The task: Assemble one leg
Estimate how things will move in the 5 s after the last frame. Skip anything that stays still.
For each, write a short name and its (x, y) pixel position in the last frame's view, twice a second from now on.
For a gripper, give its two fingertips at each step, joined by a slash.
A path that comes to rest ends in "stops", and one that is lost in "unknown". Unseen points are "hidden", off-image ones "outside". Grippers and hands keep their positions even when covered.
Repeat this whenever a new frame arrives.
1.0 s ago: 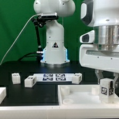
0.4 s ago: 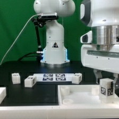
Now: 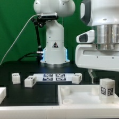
gripper: (98, 84)/(118, 87) (97, 85)/outside (95, 86)/(115, 84) (99, 86)/(111, 85) (102, 85)/(113, 85) (102, 84)/(111, 86) (104, 84)/(109, 86) (106, 83)/(108, 87) (104, 82)/(111, 88) (99, 83)/(118, 87) (95, 84)/(118, 86)

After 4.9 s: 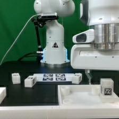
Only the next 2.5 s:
white table leg with tags: (107, 91) (107, 91) (107, 91) (104, 91) (97, 90) (96, 90)
white square tabletop: (87, 97) (87, 97) (87, 97) (85, 96) (78, 96) (78, 96)
gripper: (95, 84)/(118, 86) (95, 85)/(118, 85) (99, 85)/(113, 85) (99, 84)/(110, 85) (91, 83)/(100, 85) (85, 83)/(105, 86)

